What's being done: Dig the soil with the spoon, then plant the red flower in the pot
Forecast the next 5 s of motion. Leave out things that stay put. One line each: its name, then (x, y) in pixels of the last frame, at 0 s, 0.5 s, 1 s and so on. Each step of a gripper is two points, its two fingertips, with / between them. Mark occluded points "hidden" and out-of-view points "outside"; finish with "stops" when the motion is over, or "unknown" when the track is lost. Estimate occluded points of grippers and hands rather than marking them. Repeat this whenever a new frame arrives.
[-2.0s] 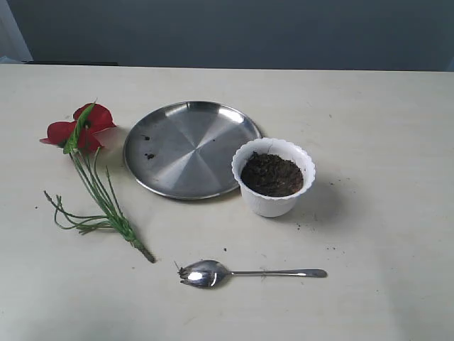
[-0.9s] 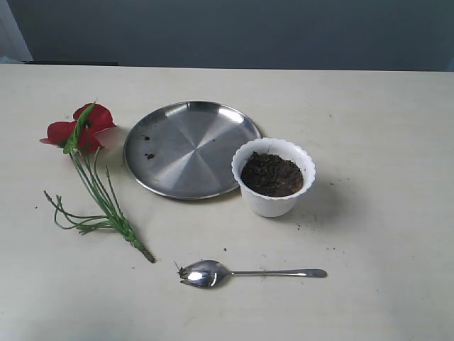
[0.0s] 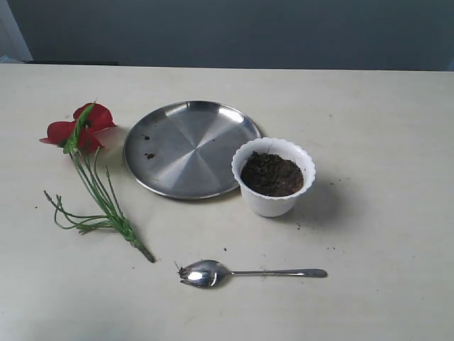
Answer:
robot's right gripper: outside (301, 227)/(301, 227) (290, 277)/(290, 267) (264, 285)/(265, 242) (275, 308)/(276, 270) (292, 309)/(293, 276) (294, 310)/(294, 279) (285, 287)/(285, 286) (286, 263)/(287, 240) (286, 281)/(285, 258) (277, 265)/(280, 241)

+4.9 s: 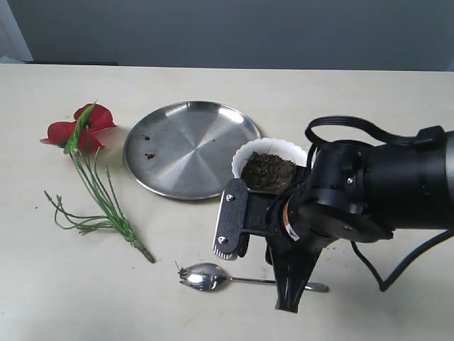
metal spoon: (249, 280) (249, 280) (249, 283) (248, 274) (247, 221) (295, 156) (316, 150) (331, 147) (327, 144) (325, 146) (323, 151)
robot's right gripper: (279, 260)/(281, 237) (280, 290)/(282, 266) (284, 298)/(285, 283) (282, 293)/(283, 288) (276, 255)/(276, 250) (353, 102)/(352, 97) (363, 106)/(361, 102) (364, 134)/(361, 130) (352, 132)/(349, 129) (351, 147)/(349, 143) (354, 146)/(352, 141)

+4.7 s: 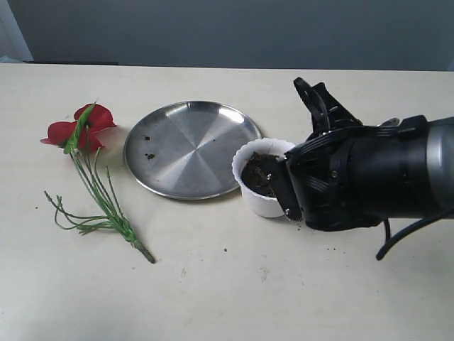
metal spoon: (323, 150) (323, 152) (325, 152) (307, 144) (206, 130) (200, 139) (194, 147) (189, 154) stops
robot's right gripper: (353, 142)/(350, 138) (351, 153)/(349, 148) (354, 142)/(353, 138) (333, 185)/(335, 181) (212, 136)/(215, 132) (181, 147)/(183, 145) (189, 161)/(192, 159) (182, 163)/(195, 153) (117, 194)/(132, 181) (99, 228)/(125, 189) (90, 222)/(115, 186)

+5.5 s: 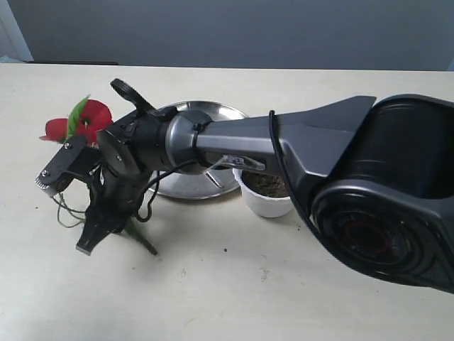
red flower with green stems: (93, 172) (62, 135) (117, 109) (194, 84) (271, 60) (288, 71) (293, 78) (286, 80) (274, 82) (263, 86) (254, 91)
robot's right gripper: (103, 231)/(118, 207) (96, 209)/(103, 199) (70, 95)/(80, 85) (237, 51)/(249, 44) (268, 88)/(278, 84) (264, 130)/(273, 124) (269, 140)/(278, 135) (268, 146)/(276, 141) (258, 142)/(266, 136) (248, 136)/(255, 129) (242, 156)/(249, 149)

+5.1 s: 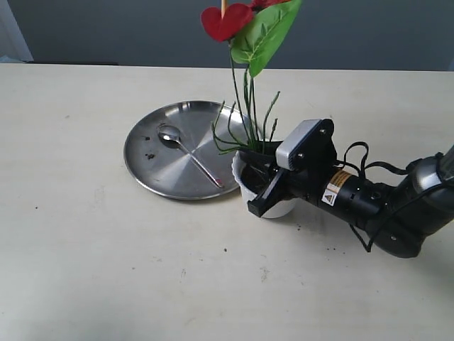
red flower with green stems: (252, 92) (255, 92) (250, 93) (247, 98) (243, 105) stops
robot's right gripper: (242, 156)/(249, 149) (245, 153)/(253, 146) (243, 157)/(257, 145) (248, 162)/(271, 142) (254, 151)/(279, 132) (261, 150)/(287, 132) (283, 150)/(310, 134) (357, 157)/(361, 158) (384, 139)/(386, 139) (451, 129)/(451, 126) outside

